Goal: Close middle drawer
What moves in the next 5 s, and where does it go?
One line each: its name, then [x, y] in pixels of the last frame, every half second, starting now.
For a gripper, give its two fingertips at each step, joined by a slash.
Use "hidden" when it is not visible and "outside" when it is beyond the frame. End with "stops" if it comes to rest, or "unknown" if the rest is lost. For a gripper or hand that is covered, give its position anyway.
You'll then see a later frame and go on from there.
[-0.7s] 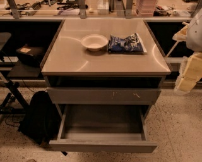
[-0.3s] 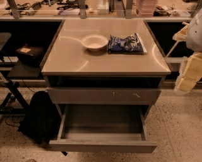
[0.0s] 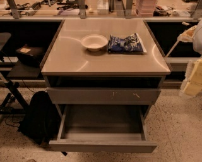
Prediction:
robot gripper: [178, 39]/[184, 96] [183, 51]/[188, 126] [172, 72]/[177, 142] [153, 98]/[157, 151] [134, 124]/[137, 161] [139, 125]/[143, 161] [158, 125]/[161, 161] [168, 127]/[170, 161] [161, 132]/[163, 161] [157, 140]/[159, 161] outside

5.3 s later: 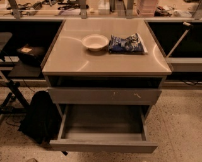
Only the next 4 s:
gray wooden drawer: [103, 128] [103, 128] [103, 128] [104, 126] [104, 124] [103, 121] [103, 120] [103, 117] [103, 112]
robot gripper: outside [136, 153]/[138, 161] [132, 148]/[134, 161] [130, 145]/[133, 161] [130, 142]/[132, 161] [128, 139]/[130, 161] [123, 136]/[125, 161] [120, 131]/[121, 159] [114, 122]/[115, 150]

